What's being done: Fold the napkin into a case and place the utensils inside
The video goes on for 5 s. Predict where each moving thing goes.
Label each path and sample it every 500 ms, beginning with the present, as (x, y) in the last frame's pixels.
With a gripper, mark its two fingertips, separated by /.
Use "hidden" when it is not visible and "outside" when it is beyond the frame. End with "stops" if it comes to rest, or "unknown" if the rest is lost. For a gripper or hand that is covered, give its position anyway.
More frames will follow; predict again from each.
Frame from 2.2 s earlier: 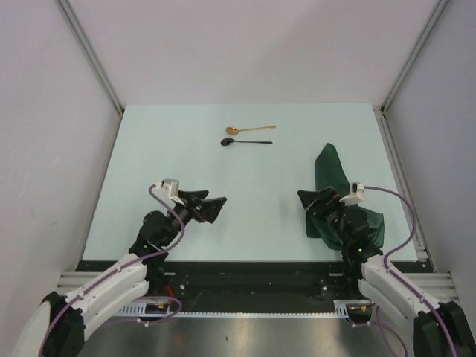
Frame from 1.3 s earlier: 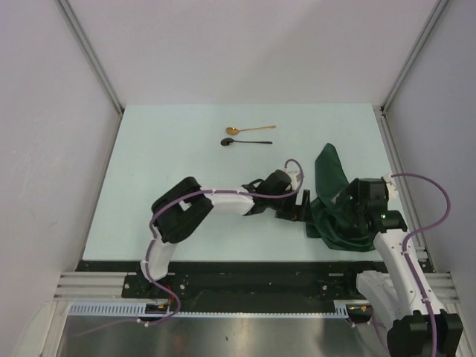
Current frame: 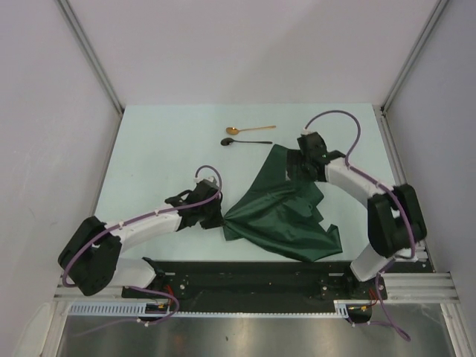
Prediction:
dark green napkin: (283, 211) (284, 211) (275, 177) (277, 149) (334, 156) (312, 156) (269, 188) (266, 193) stops
robot's left gripper: (224, 223)/(224, 223) (229, 224)/(229, 224) (211, 194)/(211, 194) (206, 154)/(206, 154) (249, 191)/(249, 191) (243, 192)/(243, 192) (201, 214)/(201, 214) (190, 229)/(209, 220) (182, 232)/(201, 222) (181, 234)/(202, 223) (181, 237)/(203, 227)
robot's right gripper: (290, 178)/(313, 179) (284, 154)/(301, 154) (297, 144)/(297, 144) (349, 99)/(349, 99) (386, 93)/(386, 93) (314, 61)/(314, 61) (246, 122)/(259, 122) (318, 189)/(337, 199) (337, 228)/(346, 241) (325, 243)/(335, 254) (328, 247)/(329, 248)

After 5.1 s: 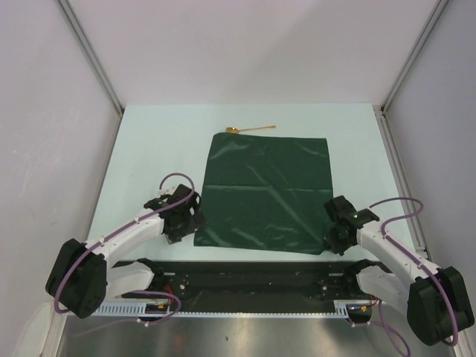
dark green napkin: (266, 193) (266, 193) (267, 193) (268, 190) (273, 186) (275, 195) (266, 219) (261, 201) (261, 205) (261, 212) (261, 215)
robot's left gripper: (181, 238)/(203, 228) (186, 240)/(203, 232) (190, 243)/(204, 237) (202, 237)/(202, 237) (225, 181)/(225, 181) (176, 160)/(176, 160) (201, 135)/(201, 135) (198, 145)/(198, 145) (200, 159)/(200, 159) (196, 212)/(196, 212) (195, 223)/(195, 223)
robot's right gripper: (328, 247)/(329, 248) (328, 246)/(329, 246) (328, 246)/(329, 246) (330, 241)/(330, 241) (337, 191)/(337, 191) (388, 191)/(388, 191) (345, 153)/(345, 153) (320, 142)/(320, 142) (315, 158)/(315, 158) (323, 217)/(323, 217) (324, 235)/(324, 235)

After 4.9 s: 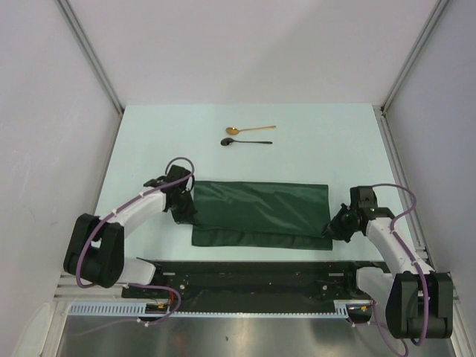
robot's left gripper: (194, 222)/(194, 222) (197, 227)/(197, 227) (196, 229)/(196, 229) (182, 228)/(198, 220) (198, 227)/(204, 224) (196, 234)/(201, 232) (185, 232)/(204, 226) (187, 233)/(198, 230) (195, 230)/(196, 229) (180, 224)/(196, 219) (214, 218)/(225, 215)
robot's right gripper: (323, 234)/(323, 234) (328, 236)/(328, 236) (328, 238)/(328, 238) (326, 224)/(336, 234) (324, 237)/(325, 238) (329, 236)/(330, 237) (330, 238)/(331, 240) (330, 238)/(331, 240) (330, 238)/(331, 240) (330, 235)/(332, 237) (325, 211)/(337, 220)

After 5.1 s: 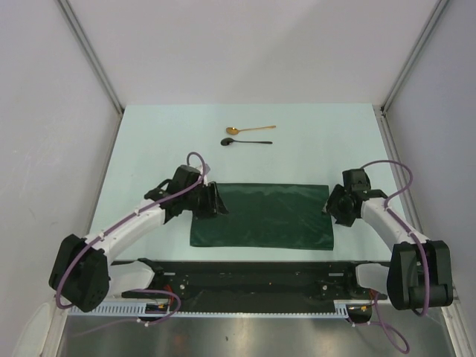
robot's left gripper: (219, 215)/(228, 213) (226, 190)/(227, 190) (213, 184)/(214, 183) (204, 179)/(205, 178) (193, 176)/(200, 172) (206, 177)/(206, 177) (201, 181)/(201, 181) (189, 166)/(194, 163) (217, 183)/(224, 182) (231, 205)/(236, 205) (230, 205)/(236, 204)
robot's right gripper: (324, 213)/(336, 221) (301, 188)/(305, 190) (306, 183)/(310, 186) (319, 182)/(323, 186) (337, 176)/(346, 184) (324, 178)/(333, 185) (317, 187)/(325, 194) (329, 184)/(341, 192) (327, 215)/(339, 221) (327, 217)/(340, 224) (326, 219)/(329, 220)

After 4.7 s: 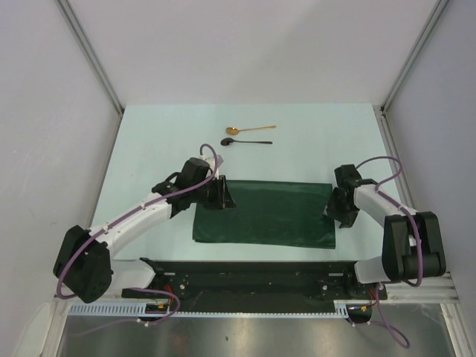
dark green napkin: (265, 213) (266, 213) (264, 212) (258, 212) (249, 211) (243, 211) stops
robot's left gripper: (230, 206)/(236, 206) (230, 205)/(235, 205) (229, 205)/(235, 205) (214, 195)/(220, 193) (211, 199)/(217, 198) (208, 200)/(214, 199) (207, 200)/(212, 198) (205, 199)/(211, 198) (202, 198)/(209, 196) (212, 208)/(215, 207) (208, 216)/(211, 215)
robot's right gripper: (327, 219)/(340, 226) (327, 219)/(327, 219) (343, 211)/(343, 211) (278, 198)/(278, 198) (235, 201)/(235, 201) (223, 206)/(223, 206) (218, 211)/(218, 211) (217, 212)/(217, 212) (213, 211)/(225, 214) (240, 219)/(240, 219) (233, 232)/(234, 232)

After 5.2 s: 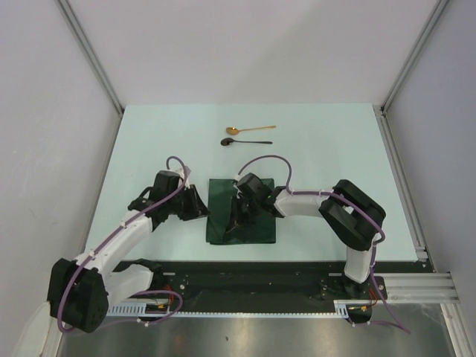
robot's left gripper: (206, 214)/(210, 213) (215, 216)/(216, 216) (211, 234)/(211, 234) (212, 234)/(212, 234) (217, 196)/(219, 195) (212, 185)/(213, 184) (210, 182)/(214, 180) (212, 169)/(220, 167) (221, 192)/(228, 191) stops
robot's right gripper: (227, 231)/(227, 231) (241, 220)/(244, 220) (268, 235)/(269, 235) (271, 237)/(272, 237) (265, 186)/(268, 188) (267, 180)/(270, 181) (269, 180)/(276, 184) (278, 228)/(288, 232) (272, 236)/(280, 239) (271, 237)/(274, 238) (286, 228)/(286, 228)

